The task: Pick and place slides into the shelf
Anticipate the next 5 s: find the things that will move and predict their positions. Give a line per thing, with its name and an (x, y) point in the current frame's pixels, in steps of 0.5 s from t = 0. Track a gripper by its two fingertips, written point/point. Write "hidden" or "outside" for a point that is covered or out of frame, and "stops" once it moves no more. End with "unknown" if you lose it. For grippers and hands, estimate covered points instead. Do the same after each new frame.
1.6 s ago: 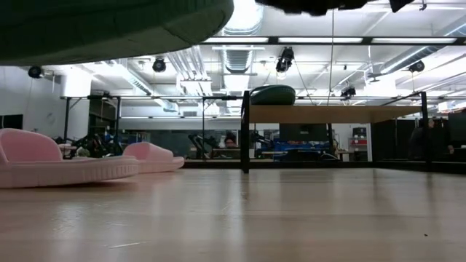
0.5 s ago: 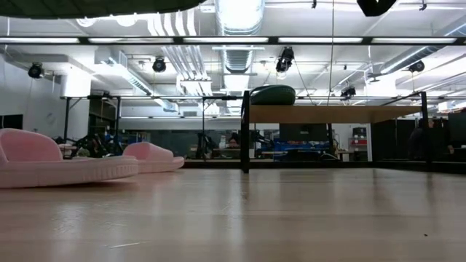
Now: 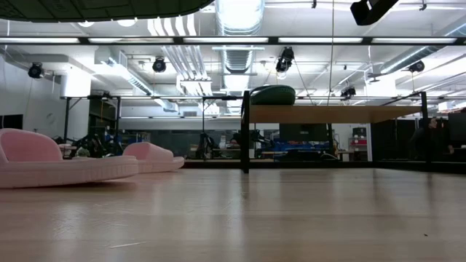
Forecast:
dark green slide: (95, 4) (97, 5) (98, 6) (98, 8) (99, 9) (104, 10) (115, 14) (129, 20) (149, 28) (167, 35) (181, 35)
robot's right gripper: outside outside outside outside outside outside outside (220, 3)/(218, 1) (227, 18)/(226, 16) (234, 19)/(232, 17) (236, 21)/(235, 18)

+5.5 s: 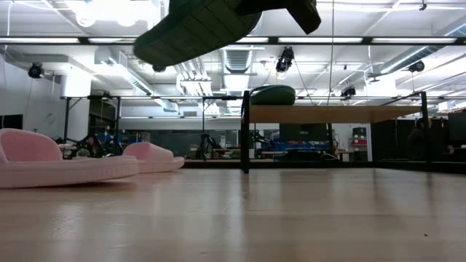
dark green slide: (199, 26) (226, 12) (245, 8) (259, 12) (279, 23) (290, 31) (290, 34) (290, 36) (290, 32) stops
robot's left gripper: outside outside outside outside outside outside outside (229, 0)/(232, 19) (251, 16)/(254, 34) (252, 21)/(255, 39) (252, 24)/(254, 36)
robot's right gripper: (241, 9)/(241, 7) outside outside outside (306, 12)/(307, 10) (312, 24)/(313, 22) (312, 24)/(313, 23) (312, 26)/(313, 24) (314, 20)/(314, 18) (315, 15)/(315, 14) (314, 13)/(314, 12)

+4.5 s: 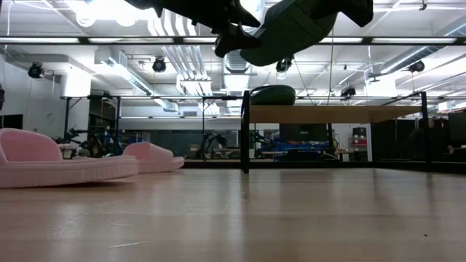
dark green slide: (291, 29) (291, 29) (291, 28) (289, 29) (287, 30) (285, 31) (290, 23) (295, 15) (296, 9) (293, 4) (293, 5)
robot's left gripper: (252, 21)/(255, 39) (252, 24)/(254, 36) (252, 27)/(253, 32) (249, 32)/(250, 38) (241, 29)/(242, 34) (247, 26)/(247, 31) (251, 20)/(251, 26) (255, 9)/(255, 15) outside outside outside
robot's right gripper: (315, 15)/(315, 14) (314, 13)/(314, 12) (314, 13)/(314, 12) (314, 16)/(315, 9) outside outside outside outside outside outside outside

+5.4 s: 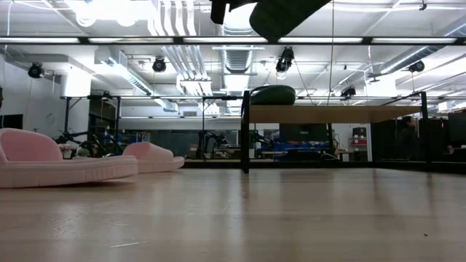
dark green slide: (293, 6) (305, 14) (317, 23) (322, 33) (325, 43) (328, 54) (314, 42) (289, 14) (314, 45) (323, 76) (318, 86)
robot's left gripper: outside outside/(251, 11) outside outside outside (187, 2)/(188, 6) (186, 9)/(187, 13) (186, 11)/(187, 15) (186, 14)/(186, 19) stops
robot's right gripper: outside outside outside (330, 24)/(330, 24) (338, 47)/(338, 46) (337, 45)/(337, 45) (324, 21)/(324, 21) outside (321, 26)/(321, 26) (325, 57)/(325, 57) (320, 69)/(320, 68)

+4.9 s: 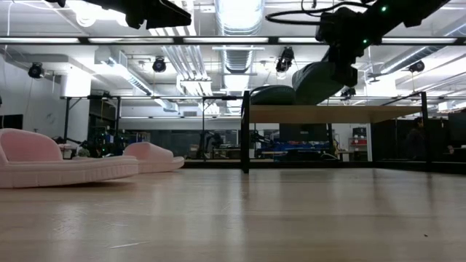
dark green slide: (318, 84) (317, 92) (316, 93) (317, 95) stops
robot's left gripper: (185, 14)/(186, 19) (185, 14)/(186, 20) (185, 16)/(186, 21) (185, 18)/(185, 24) (184, 23)/(184, 29) (183, 29)/(183, 35) (182, 34)/(184, 31) (189, 56)/(187, 51) (199, 54)/(198, 49) (199, 57)/(198, 53) (191, 74)/(193, 76)
robot's right gripper: (320, 67)/(320, 67) (316, 82)/(316, 81) (313, 84)/(313, 83) (313, 92)/(313, 86) (308, 89)/(309, 82) (301, 77)/(303, 73) (278, 26)/(277, 29) (281, 35)/(279, 36) stops

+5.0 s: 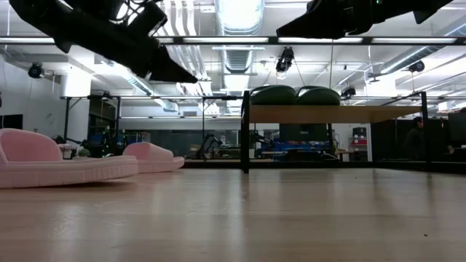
robot's left gripper: (191, 74)/(193, 76) (175, 88)/(180, 95) (162, 105)/(164, 116) (147, 116)/(148, 130) (138, 116)/(139, 132) (133, 124)/(134, 141) (146, 127)/(145, 146) (146, 129)/(145, 147) (150, 124)/(149, 143) (149, 126)/(149, 141) (151, 134)/(151, 139)

